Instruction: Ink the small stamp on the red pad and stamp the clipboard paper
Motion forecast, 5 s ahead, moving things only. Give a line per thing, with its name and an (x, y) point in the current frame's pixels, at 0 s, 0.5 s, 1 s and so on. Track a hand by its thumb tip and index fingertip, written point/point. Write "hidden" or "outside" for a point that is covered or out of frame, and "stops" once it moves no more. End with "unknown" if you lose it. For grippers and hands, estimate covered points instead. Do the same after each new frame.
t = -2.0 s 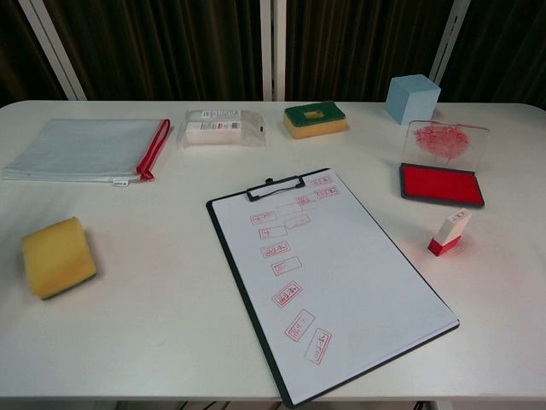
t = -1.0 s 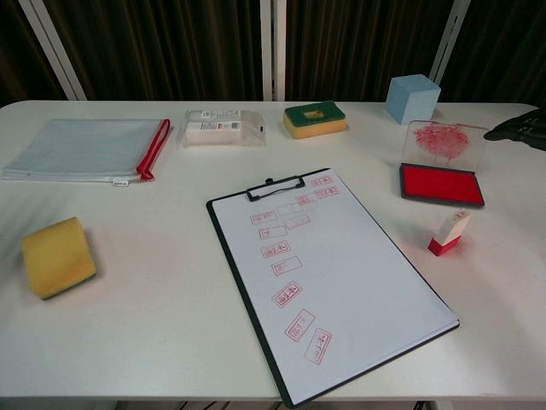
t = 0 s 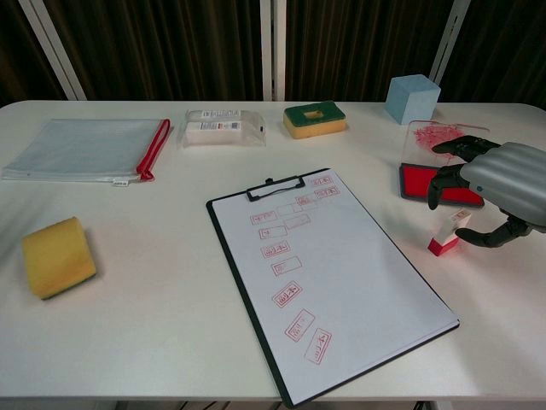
small white stamp with red base: (450, 232) (450, 232) (448, 231) (450, 220) (467, 179) (466, 166) (460, 171) (458, 174) (457, 173) (455, 167) (434, 148)
right robot hand: (456, 232)/(432, 208) (455, 234)/(438, 217) (453, 231)/(444, 221) (454, 221)/(447, 211) (470, 180)/(465, 170) (466, 166)/(462, 156) (460, 171)/(456, 160) (456, 174)/(453, 162) (455, 175)/(451, 163) (454, 169)/(450, 158) (437, 149)/(433, 136)

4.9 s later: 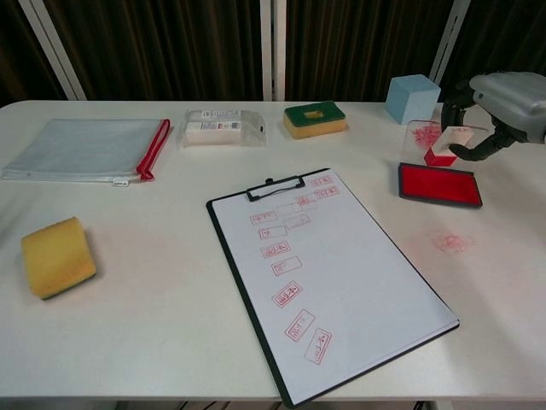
small white stamp with red base: (447, 146) (384, 155) (313, 196) (302, 203) (299, 208) (300, 209) (301, 210) (300, 193) (334, 141) (433, 194) (455, 225)
right robot hand: (449, 147)/(446, 135) (388, 155)/(381, 142) (314, 196)/(305, 184) (302, 204)/(293, 190) (299, 208)/(291, 193) (300, 210)/(292, 195) (300, 213)/(293, 197) (300, 197)/(292, 181) (335, 146)/(327, 129) (435, 199)/(428, 182) (457, 229)/(449, 216)

